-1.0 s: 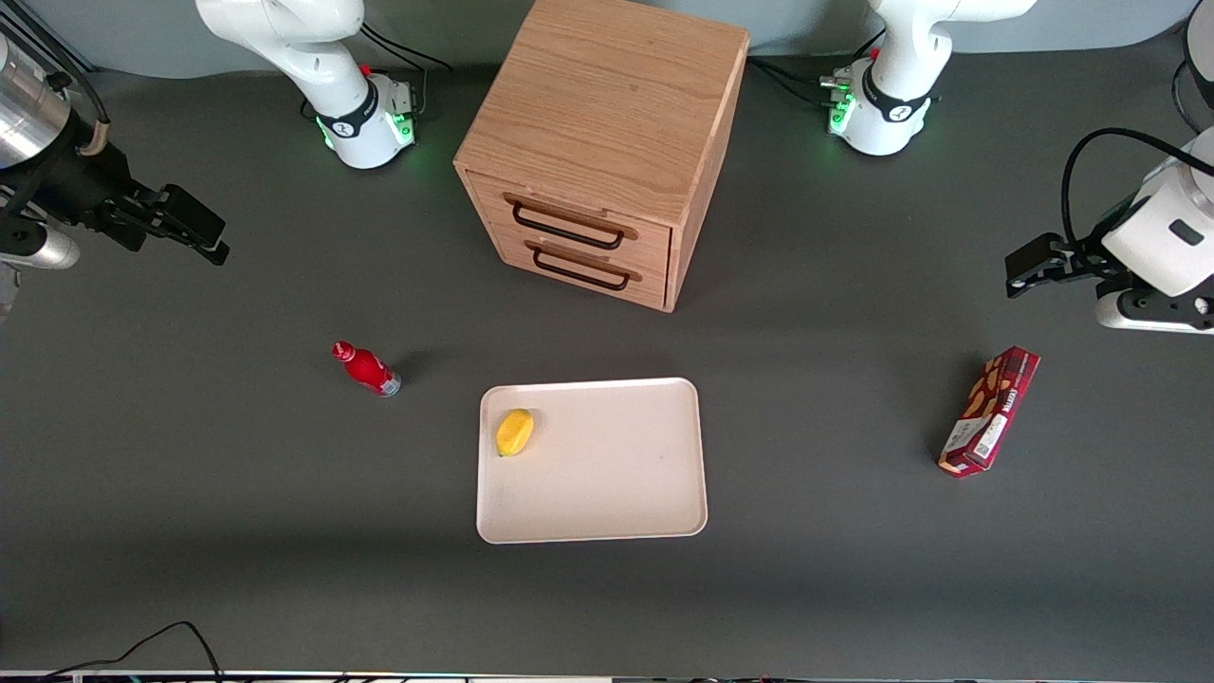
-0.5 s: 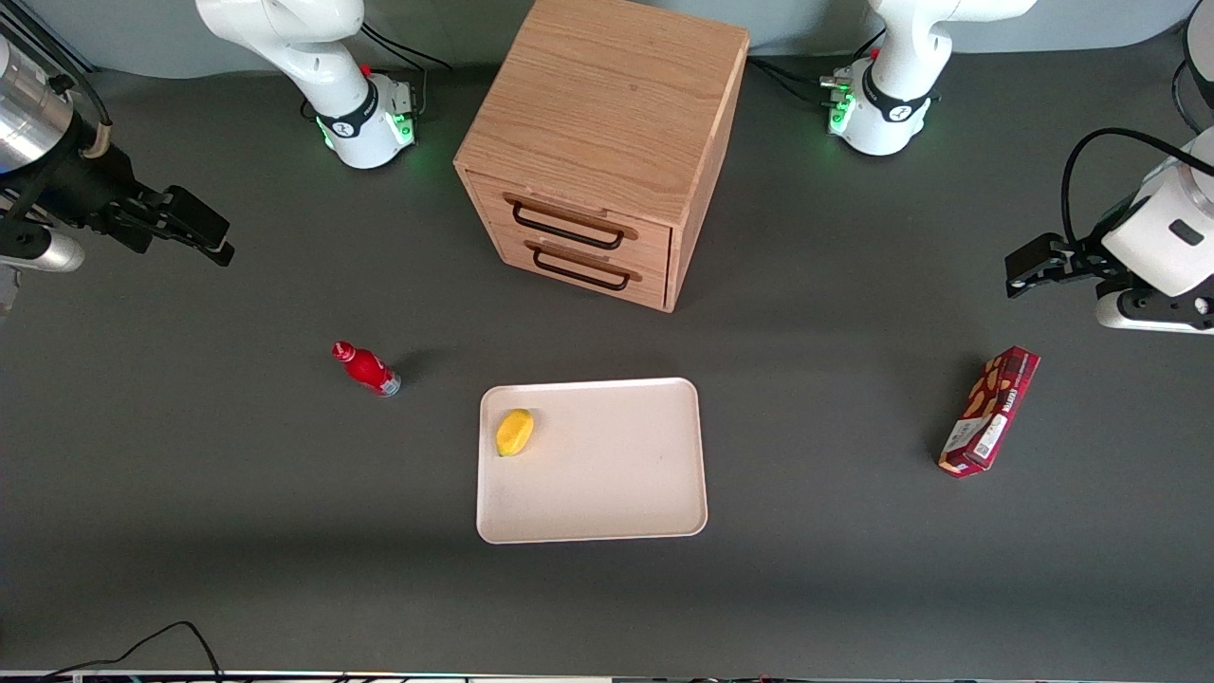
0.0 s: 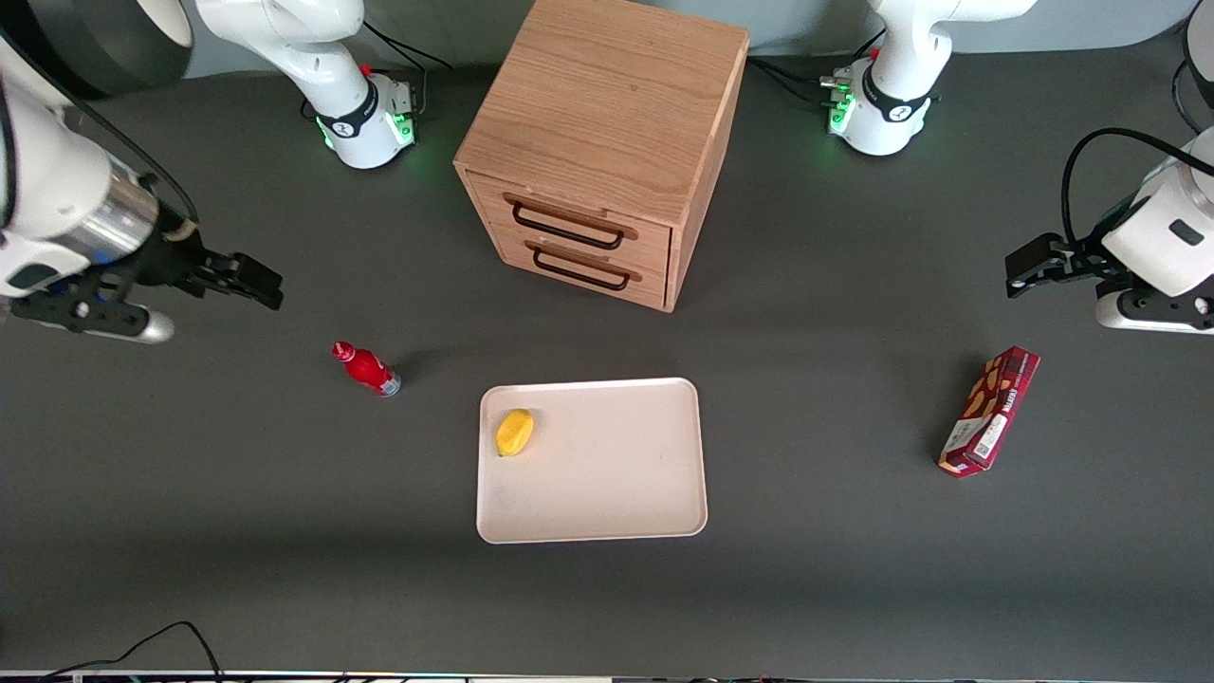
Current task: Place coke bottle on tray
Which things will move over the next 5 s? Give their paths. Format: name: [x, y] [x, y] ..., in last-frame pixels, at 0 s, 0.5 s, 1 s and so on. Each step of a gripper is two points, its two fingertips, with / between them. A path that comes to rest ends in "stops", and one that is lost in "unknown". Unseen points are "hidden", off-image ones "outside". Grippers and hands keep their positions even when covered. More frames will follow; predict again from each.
red coke bottle: [368, 370] [368, 370] [368, 370] [368, 370] [368, 370] [358, 371] [326, 370] [433, 422] [488, 490] [501, 496] [503, 500]
gripper: [208, 291]/[278, 302] [287, 336]/[346, 345] [321, 340]/[374, 346] [324, 346]/[377, 350] [331, 353]/[360, 356] [332, 359]/[350, 360] [277, 338]/[300, 339] [405, 405]/[427, 408] [457, 469]/[477, 472] [474, 477]/[492, 480] [458, 482]/[492, 488]

